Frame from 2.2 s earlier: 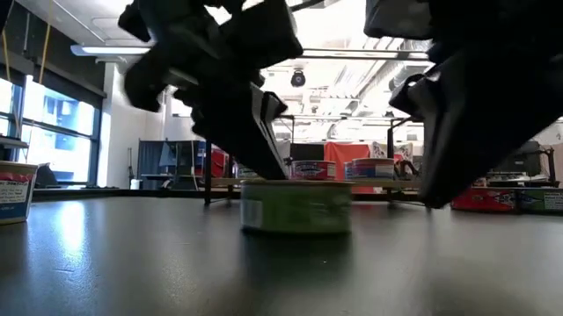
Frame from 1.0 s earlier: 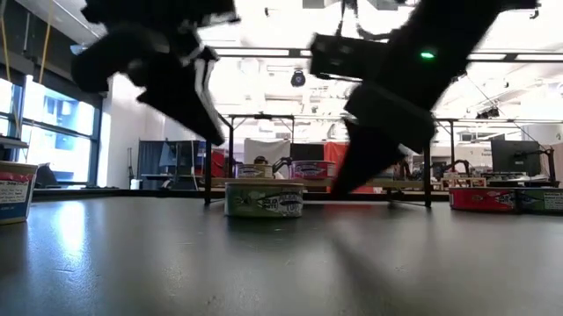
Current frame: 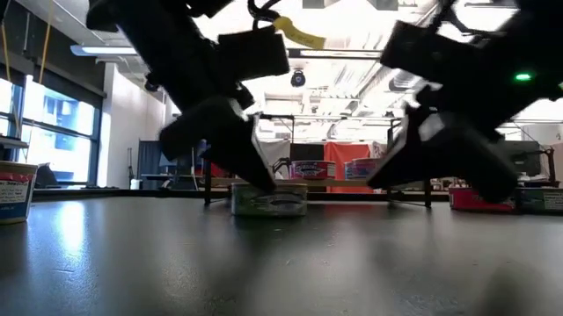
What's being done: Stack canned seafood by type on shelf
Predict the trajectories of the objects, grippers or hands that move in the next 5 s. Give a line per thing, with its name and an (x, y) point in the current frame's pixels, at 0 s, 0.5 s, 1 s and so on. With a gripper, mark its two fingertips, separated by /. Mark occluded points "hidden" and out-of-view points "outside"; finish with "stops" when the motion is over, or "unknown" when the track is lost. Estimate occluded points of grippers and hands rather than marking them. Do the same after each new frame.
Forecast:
green tuna can: (269, 199) (254, 180) (257, 176) (262, 175) (259, 167) (256, 158) (255, 157) (248, 169) stops
left gripper: (270, 193)/(275, 185) (256, 157)/(261, 152) (261, 151)/(267, 146) (214, 139)/(220, 133) (176, 129)/(181, 124) (137, 120)/(143, 114) (114, 114)/(120, 108) (116, 115)/(121, 109) (116, 115)/(121, 109) (116, 115)/(121, 109) (107, 113)/(113, 107)
right gripper: (375, 189)/(367, 183) (298, 185)/(290, 146) (271, 194)/(278, 151) (255, 184)/(278, 154) (257, 175)/(273, 149) (259, 166)/(269, 144) (261, 162)/(266, 142) (252, 168)/(275, 159) (241, 165)/(258, 157) (241, 158)/(245, 152) (231, 150)/(229, 144)

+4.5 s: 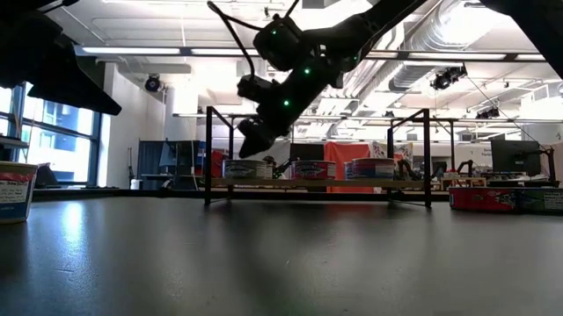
red tuna can: (483, 199) (483, 199) (483, 199) (483, 199) (483, 199) (481, 199) (435, 200) (379, 201) (359, 196) (363, 187) (367, 178)
left gripper: (116, 115)/(121, 109) (107, 113)/(113, 107) (127, 109)/(132, 103) (165, 66)/(171, 55) (229, 51)/(235, 38) (258, 69)/(264, 57) (276, 93)/(282, 83) (305, 131)/(311, 122) (329, 147)/(335, 139) (350, 149)/(356, 142) (370, 150)/(376, 144)
right gripper: (241, 158)/(245, 152) (231, 150)/(229, 144) outside (391, 80)/(386, 75) (466, 143)/(459, 139) (497, 192)/(489, 187) (457, 171)/(451, 166) (419, 136)/(414, 130) (406, 134)/(397, 120) (411, 153)/(393, 129) (415, 172)/(389, 138)

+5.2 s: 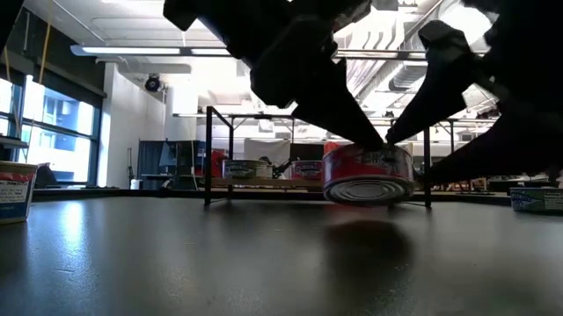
red tuna can: (369, 175) (373, 174) (385, 157) (377, 126) (315, 124) (310, 141) (309, 151) (308, 156) stops
left gripper: (378, 151)/(384, 145) (382, 145)/(389, 138) (338, 149)/(344, 143) (249, 138)/(254, 132) (202, 83)/(207, 73) (198, 66)/(203, 57) (196, 53)/(201, 45) (196, 57)/(200, 49) (196, 59)/(200, 50) (196, 56)/(200, 47) (196, 55)/(199, 46)
right gripper: (417, 180)/(387, 141) (386, 198)/(389, 143) (378, 171)/(399, 125) (373, 134)/(390, 100) (316, 130)/(323, 107) (306, 147)/(318, 131) (298, 158)/(318, 147) (299, 140)/(310, 134) (373, 117)/(375, 113) (483, 98)/(479, 94) outside

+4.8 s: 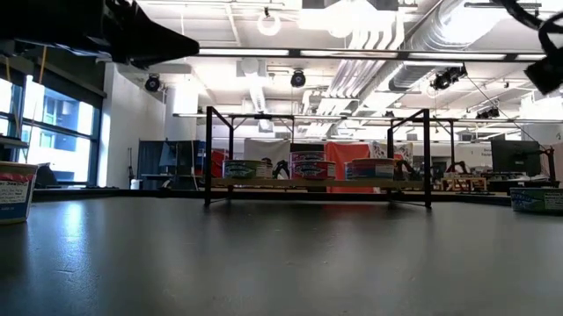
blue and red seafood can: hidden hidden hidden hidden (339, 197) (327, 196) (312, 196) (307, 196) (310, 196) stops
left gripper: (196, 54)/(200, 45) (196, 56)/(199, 47) (195, 59)/(198, 49) (197, 61)/(201, 50) (212, 62)/(214, 51) (254, 95)/(259, 89) (269, 129)/(274, 123) (279, 147)/(285, 141) (285, 154)/(292, 147) (291, 160)/(299, 154) (297, 188)/(306, 177)
right gripper: outside outside outside outside (384, 144)/(377, 136) (415, 183)/(409, 178) (377, 188)/(371, 181) (361, 197)/(355, 189) (360, 208)/(353, 200) (358, 220)/(352, 211) (371, 198)/(366, 190)

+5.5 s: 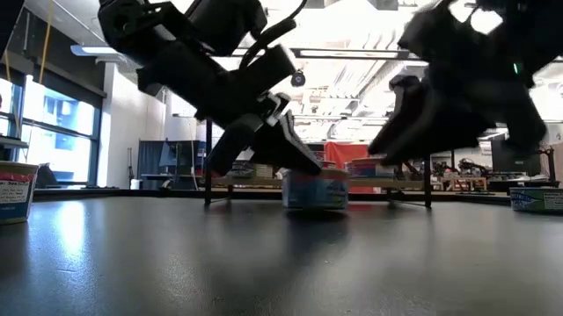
blue and red seafood can: (316, 189) (333, 181) (339, 171) (347, 137) (357, 98) (365, 128) (365, 147) (366, 151) (368, 154) (368, 154) (359, 152)
left gripper: (316, 176)/(323, 168) (336, 156)/(341, 149) (343, 142)/(349, 135) (304, 159)/(310, 152) (253, 183)/(259, 176) (243, 176)/(250, 169) (251, 163)/(257, 157) (255, 159)/(260, 153) (256, 158)/(261, 152) (258, 157)/(263, 150) (261, 153)/(266, 146)
right gripper: (382, 163)/(369, 152) (365, 192)/(351, 151) (337, 189)/(350, 142) (342, 149)/(356, 112) (355, 101)/(363, 76) (363, 133)/(369, 111) (363, 153)/(369, 132) (366, 155)/(376, 140) (368, 154)/(381, 148) (364, 149)/(364, 144) (356, 134)/(353, 130)

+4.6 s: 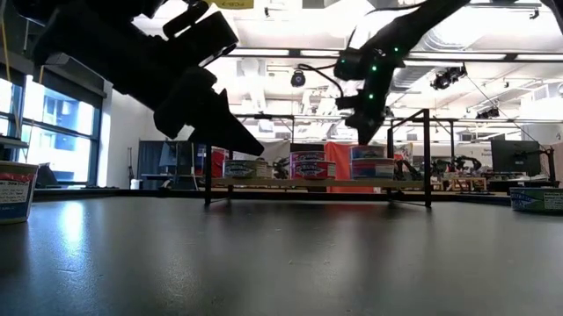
blue and red seafood can: (368, 154) (356, 152) stops
green tuna can: (543, 200) (543, 200) (543, 200) (542, 200) (539, 199) (508, 182) (513, 182) (511, 180) (495, 178) (404, 143) (349, 121)
blue and red seafood can: (368, 171) (355, 171) stops
left gripper: (259, 156)/(264, 149) (261, 153)/(267, 145) (261, 153)/(267, 145) (262, 152)/(267, 144) (264, 144)/(269, 136) (252, 81)/(256, 75) (250, 67)/(254, 58) (253, 69)/(257, 60) (252, 72)/(256, 62) (252, 94)/(259, 82) (252, 108)/(261, 93)
right gripper: (363, 148)/(361, 143) (354, 131)/(351, 126) (383, 73)/(379, 68) (503, 114)/(499, 109) (529, 191)/(524, 185) (410, 152)/(406, 147) (443, 121)/(439, 117) (490, 150)/(494, 142) (443, 188)/(471, 167) (363, 123)/(384, 121) (314, 84)/(333, 94)

